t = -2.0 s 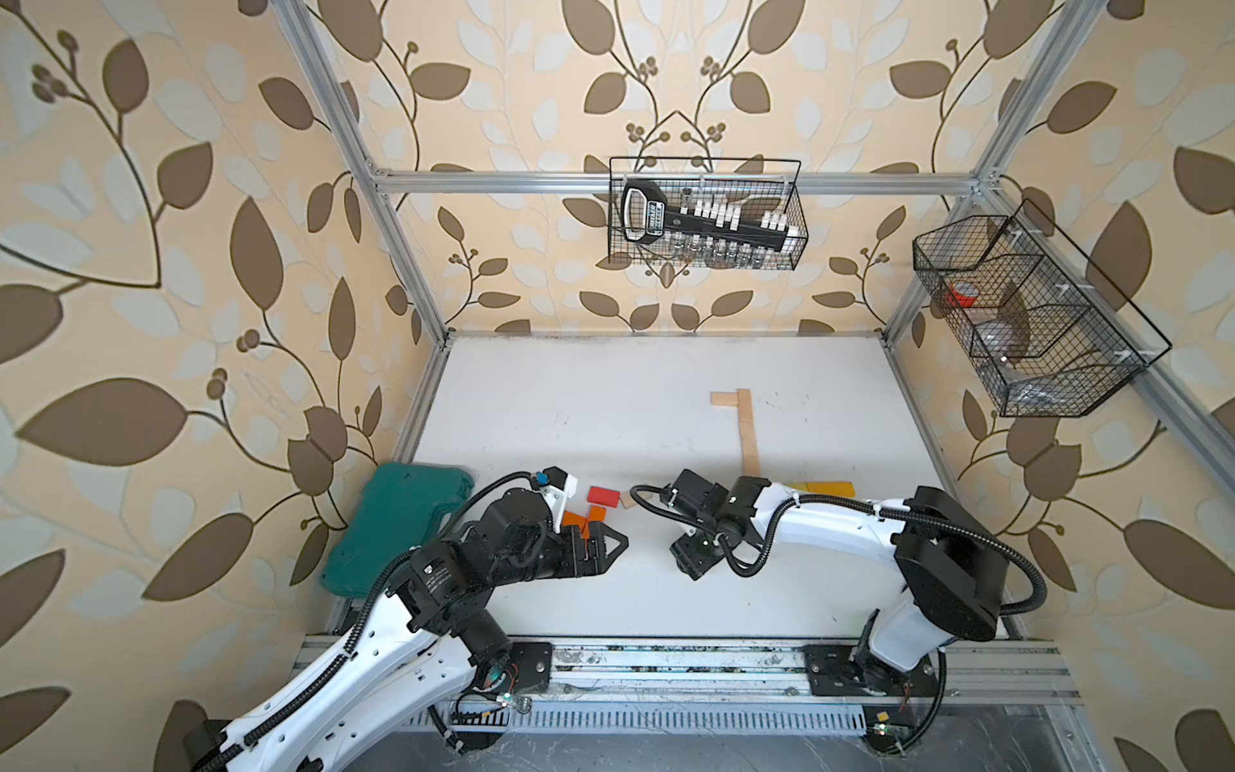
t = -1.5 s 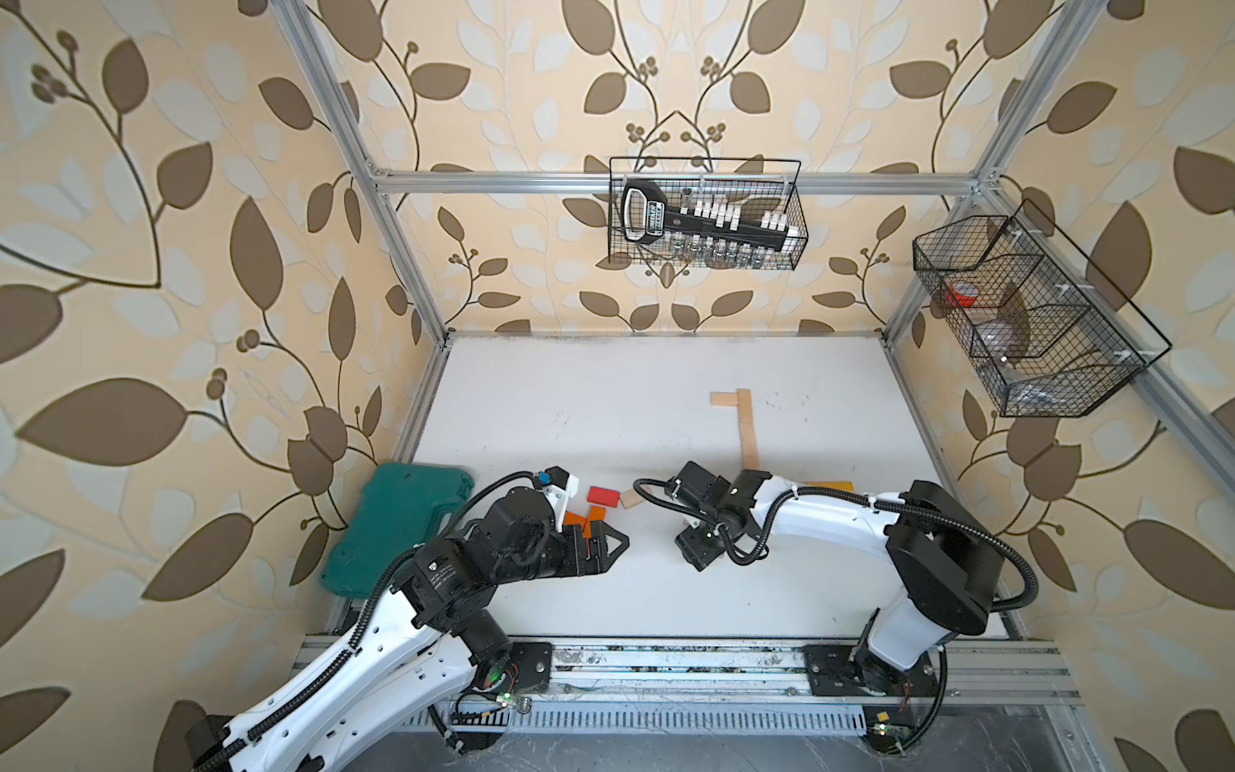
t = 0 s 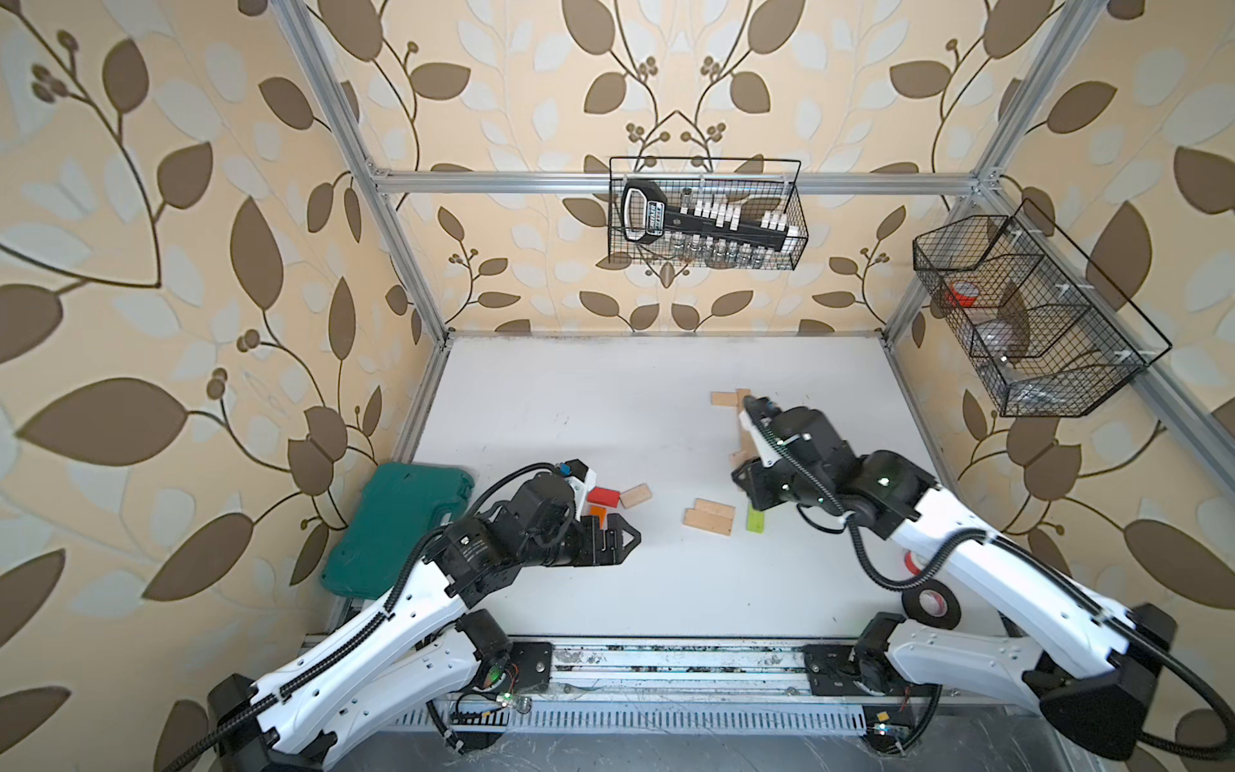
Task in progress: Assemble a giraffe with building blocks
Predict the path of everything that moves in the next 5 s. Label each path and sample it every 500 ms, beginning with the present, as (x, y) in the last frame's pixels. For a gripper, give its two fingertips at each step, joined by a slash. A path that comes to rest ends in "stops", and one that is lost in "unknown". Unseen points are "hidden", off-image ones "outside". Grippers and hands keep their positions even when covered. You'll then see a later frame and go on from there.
small wooden block: (743, 463) (795, 434) hidden hidden hidden hidden hidden hidden hidden hidden hidden
robot's left gripper: (594, 540)/(639, 537) (640, 504)/(684, 509) (663, 498)/(704, 506) stops
robot's right gripper: (734, 477)/(745, 474) (806, 440)/(818, 438) (840, 458)/(852, 458) (850, 461)/(862, 458) (845, 519)/(856, 514) (845, 530)/(855, 525) (849, 525)/(859, 521) stops

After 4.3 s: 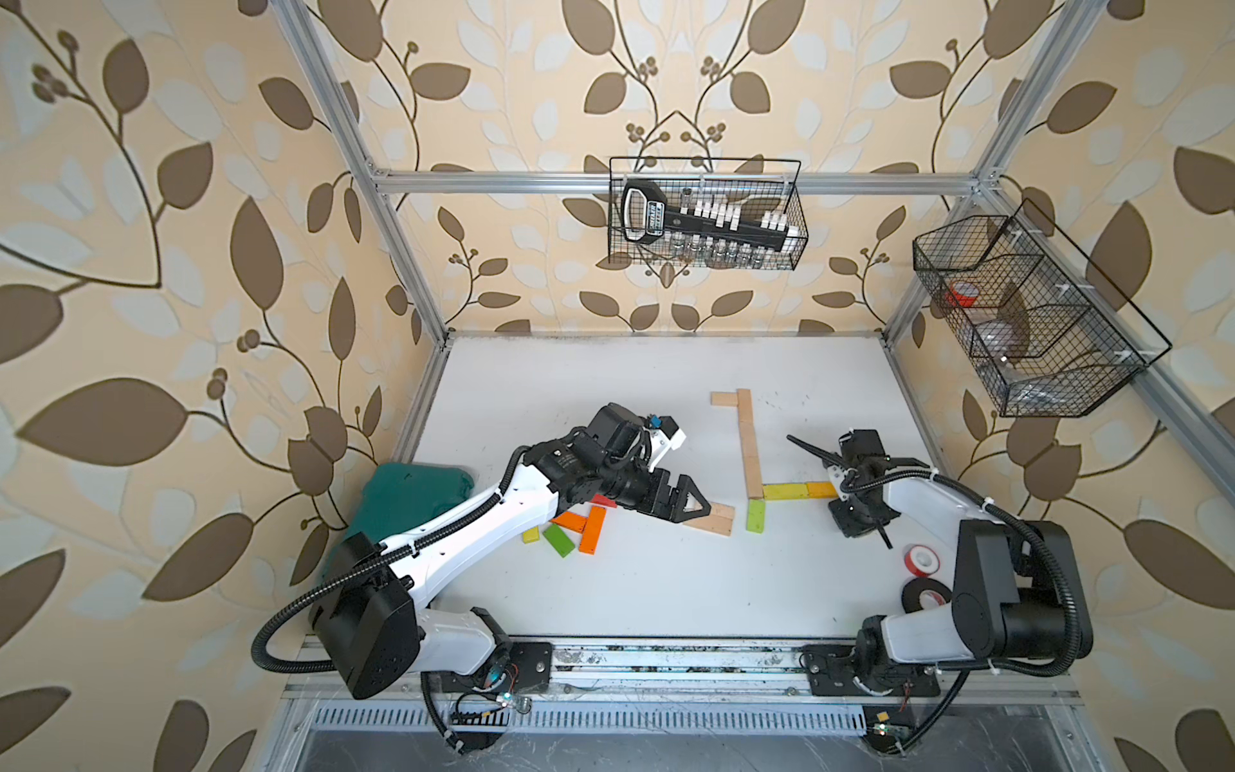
robot's left gripper: (672, 501)/(709, 510) (672, 501)/(709, 510) (672, 501)/(709, 510) (672, 501)/(709, 510) (672, 501)/(709, 510) (672, 501)/(709, 510) (671, 500)/(708, 509) (669, 498)/(706, 507) (629, 483)/(672, 495) (596, 493)/(643, 501) (593, 515)/(641, 512)
robot's right gripper: (852, 527)/(861, 523) (854, 523)/(864, 519) (852, 520)/(861, 516) (850, 518)/(860, 515) (850, 516)/(860, 513) (850, 516)/(860, 512) (844, 517)/(860, 511) (844, 493)/(868, 486) (829, 396)/(865, 395) (777, 432)/(801, 430) (721, 518)/(739, 508)

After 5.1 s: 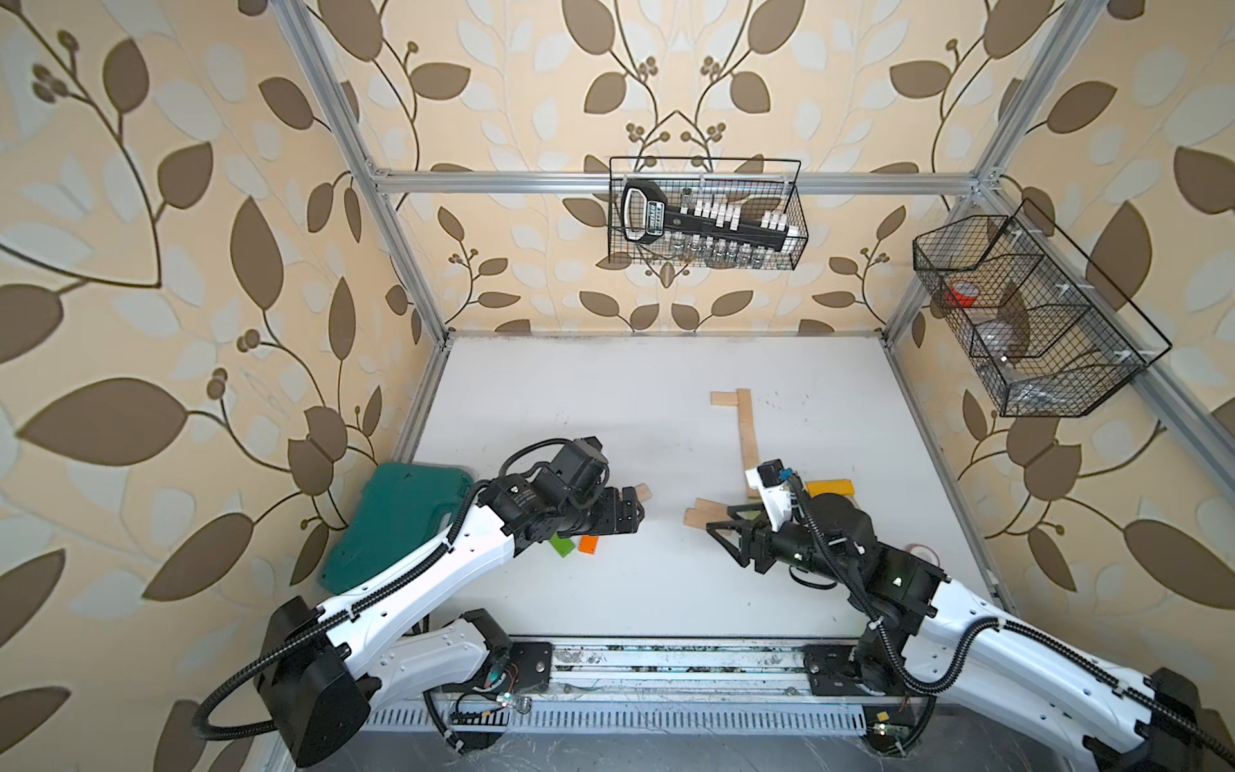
small wooden block: (635, 496) (635, 496) hidden hidden hidden hidden (610, 419) (606, 405) (592, 403) stops
robot's left gripper: (594, 517)/(642, 513) (587, 516)/(632, 514) (610, 510)/(655, 507) (622, 511)/(661, 502) (622, 501)/(657, 494) (629, 486)/(656, 485) (602, 427)/(628, 427) (596, 405)/(621, 406) (577, 403)/(616, 405) (545, 359)/(597, 355) (506, 498)/(558, 486)
robot's right gripper: (708, 526)/(727, 513) (692, 538)/(710, 520) (702, 533)/(722, 514) (705, 536)/(726, 516) (706, 539)/(727, 518) (708, 541)/(729, 520) (704, 544)/(726, 524) (704, 545)/(726, 524) (703, 544)/(726, 524) (702, 531)/(726, 511) (694, 549)/(715, 530)

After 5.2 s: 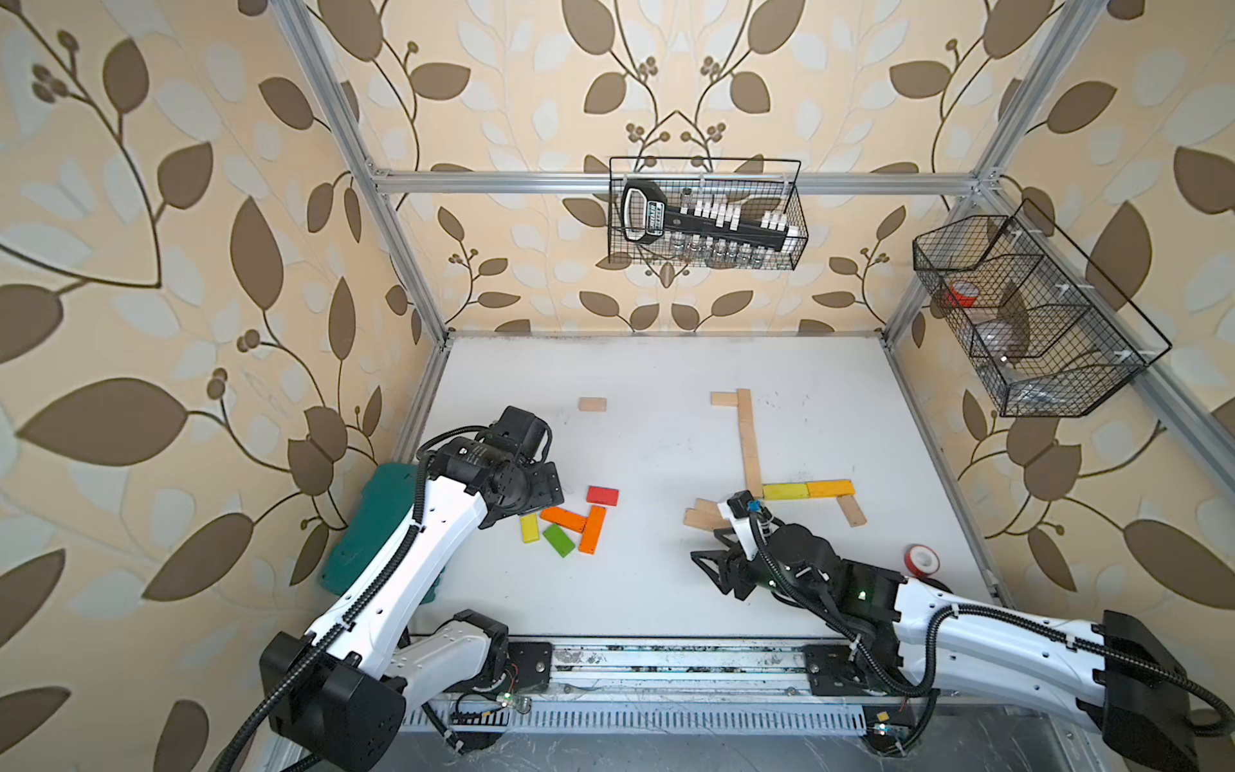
yellow block: (529, 517) (529, 517) (529, 517) (529, 517) (529, 518) (554, 487) (612, 419) stops
robot's left gripper: (501, 510)/(551, 494) (507, 515)/(543, 504) (516, 520)/(547, 510) (513, 520)/(543, 509) (516, 524)/(537, 516) (527, 499)/(542, 495) (619, 418)/(632, 419) (615, 424)/(634, 426) (604, 427)/(631, 431) stops

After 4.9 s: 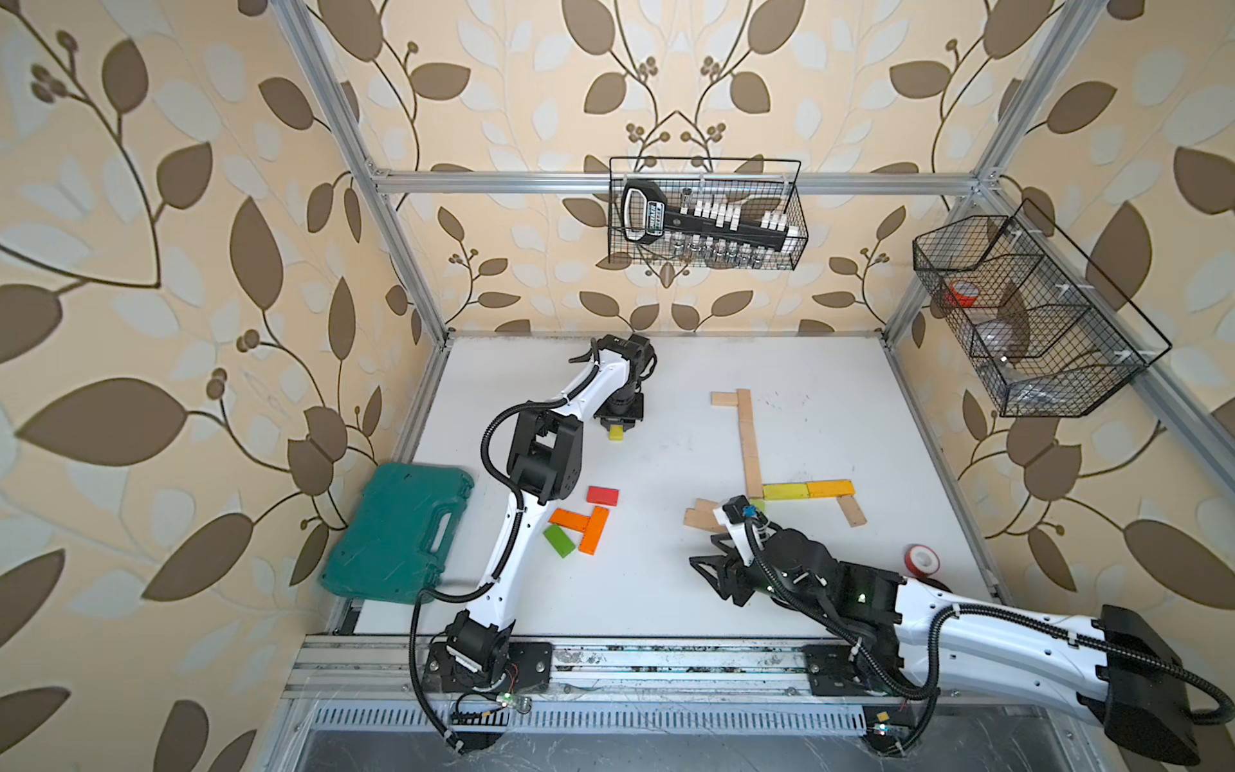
robot's left gripper: (612, 428)/(624, 429) (605, 424)/(617, 425) (600, 424)/(620, 424) (598, 424)/(622, 424) (590, 387)/(626, 384) (529, 449)/(571, 444) (522, 531)/(563, 523) (538, 553)/(572, 544) (545, 558)/(576, 550) (551, 551)/(574, 545) (549, 554)/(565, 549)

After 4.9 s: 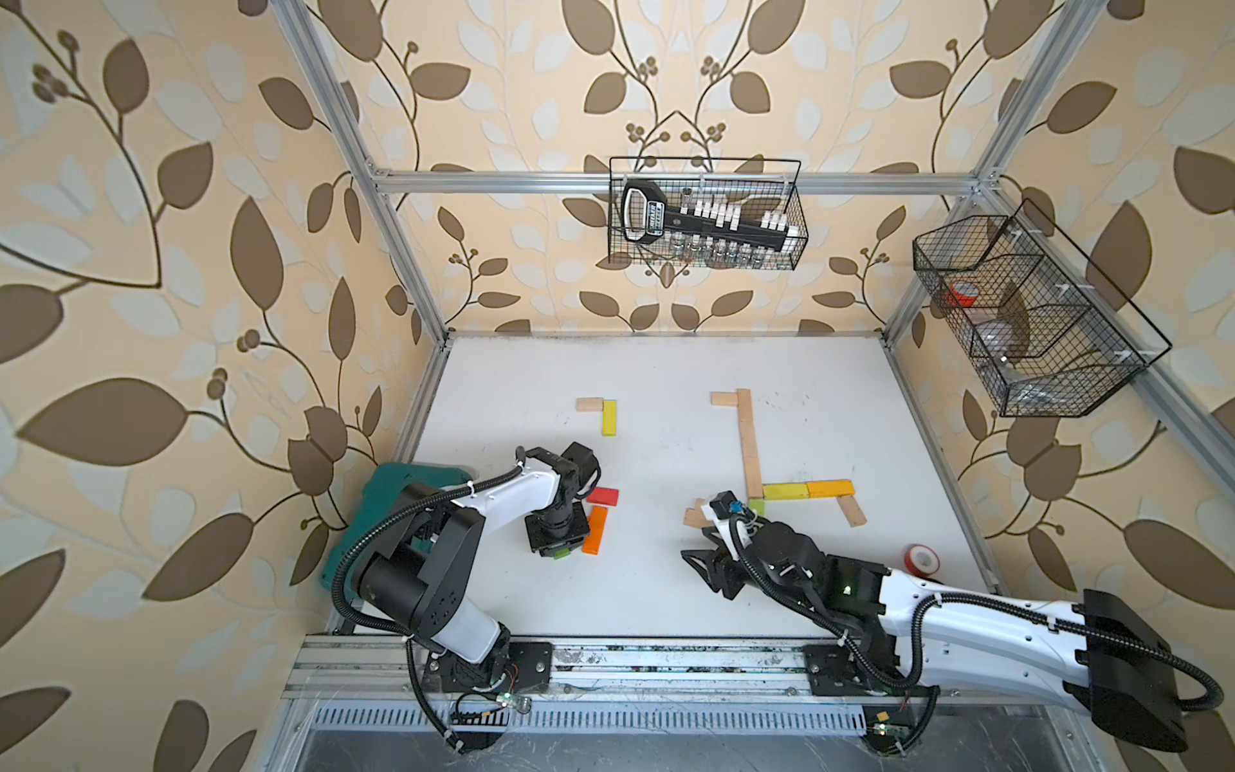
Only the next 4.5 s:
green block: (556, 542) (550, 538) (579, 459) (577, 473) stops
robot's left gripper: (551, 553)/(568, 548) (542, 548)/(559, 544) (575, 470)/(591, 467) (572, 484)/(587, 482) (556, 500)/(571, 499) (560, 494)/(575, 492) (554, 487)/(583, 485) (560, 492)/(580, 491) (566, 494)/(583, 493) (563, 485)/(592, 483)
robot's right gripper: (683, 554)/(701, 534) (682, 554)/(700, 535) (682, 555)/(700, 536) (681, 555)/(700, 536) (659, 547)/(678, 527) (642, 540)/(660, 519) (637, 536)/(656, 516) (657, 518)/(677, 500) (671, 510)/(691, 495) (663, 505)/(683, 495)

